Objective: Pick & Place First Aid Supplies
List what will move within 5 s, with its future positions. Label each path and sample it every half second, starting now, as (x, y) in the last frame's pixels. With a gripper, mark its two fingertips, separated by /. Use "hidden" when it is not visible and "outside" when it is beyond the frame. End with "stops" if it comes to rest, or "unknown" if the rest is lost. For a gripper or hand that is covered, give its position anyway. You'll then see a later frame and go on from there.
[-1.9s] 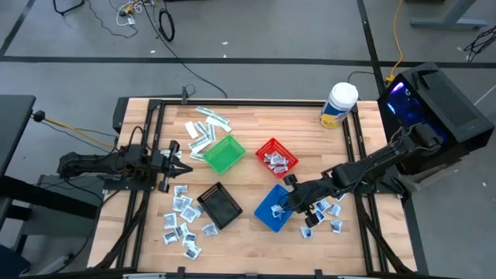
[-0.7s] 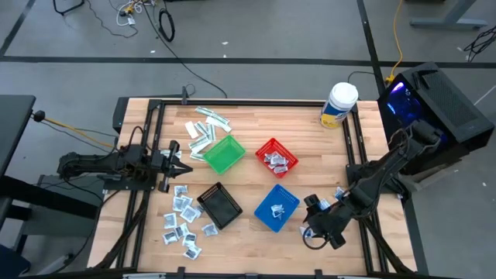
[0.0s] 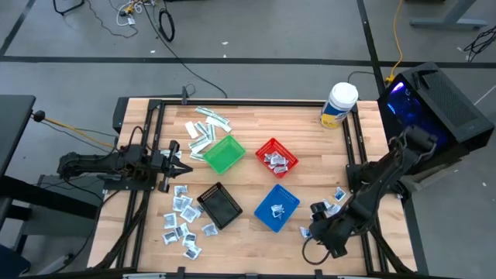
small white-blue packet: (307, 232) (307, 232) hidden hidden hidden hidden hidden hidden (269, 206) stops
robot's right gripper: (318, 244)/(312, 230) (313, 244)/(308, 229) (306, 238)/(303, 224) (305, 238)/(303, 225) (305, 235)/(303, 228) (307, 235)/(306, 228) (293, 237)/(290, 229) (276, 213)/(275, 205) (278, 204)/(278, 193) (285, 203)/(285, 188) (305, 209)/(305, 195)

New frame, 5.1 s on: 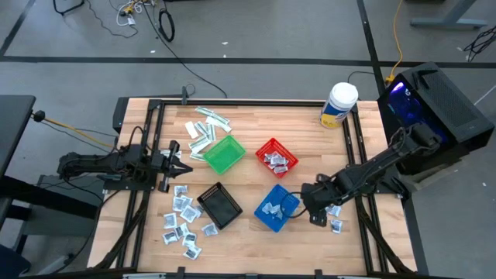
robot's right gripper: (310, 212)/(312, 199) (324, 223)/(321, 209) (327, 229)/(317, 216) (327, 229)/(313, 214) (323, 226)/(309, 211) (324, 223)/(311, 208) (322, 223)/(311, 211) (320, 221)/(314, 214) (320, 221)/(314, 214) (309, 228)/(302, 222) (290, 215)/(285, 207)

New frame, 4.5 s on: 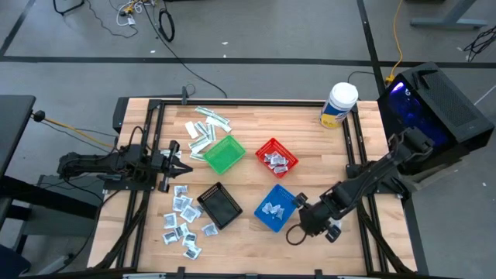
robot's right gripper: (309, 228)/(302, 222) (290, 215)/(285, 207) (280, 210)/(276, 202) (280, 208)/(277, 200) (283, 208)/(278, 196) (298, 211)/(292, 199) (317, 208)/(311, 195) (325, 211)/(316, 194) (323, 216)/(314, 200) (323, 216)/(316, 199) (324, 212)/(320, 194)

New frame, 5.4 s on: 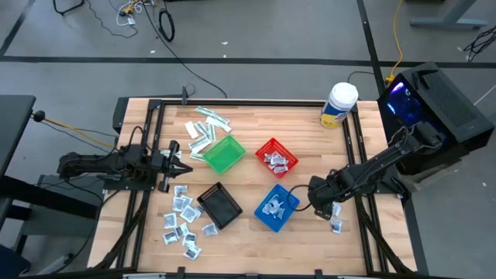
robot's right gripper: (320, 207)/(326, 191) (318, 209)/(328, 196) (317, 212)/(327, 199) (315, 211)/(325, 199) (315, 210)/(324, 199) (317, 209)/(324, 201) (317, 211)/(323, 203) (306, 217)/(311, 208) (284, 217)/(285, 206) (277, 214)/(277, 202) (277, 213)/(277, 201)

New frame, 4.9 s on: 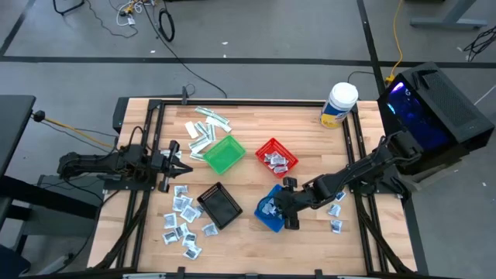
robot's right gripper: (277, 213)/(277, 201) (278, 212)/(278, 200) (279, 210)/(278, 192) (299, 204)/(296, 186) (321, 208)/(315, 191) (333, 211)/(328, 195) (332, 216)/(327, 200) (331, 215)/(326, 201) (330, 213)/(327, 203) (330, 212)/(327, 204) (329, 210)/(329, 208)

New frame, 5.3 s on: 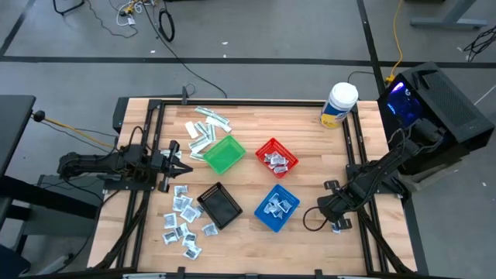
small white-blue packet: hidden hidden (305, 211) (290, 214) (283, 216) (279, 217) (276, 218) stops
robot's right gripper: (329, 211)/(329, 211) (326, 211)/(326, 211) (303, 209)/(303, 209) (287, 210)/(287, 210) (278, 215)/(278, 215) (271, 211)/(271, 211) (271, 216)/(271, 216) (271, 217)/(270, 215) (272, 219)/(270, 213) (285, 214)/(282, 206) (308, 213)/(302, 199)

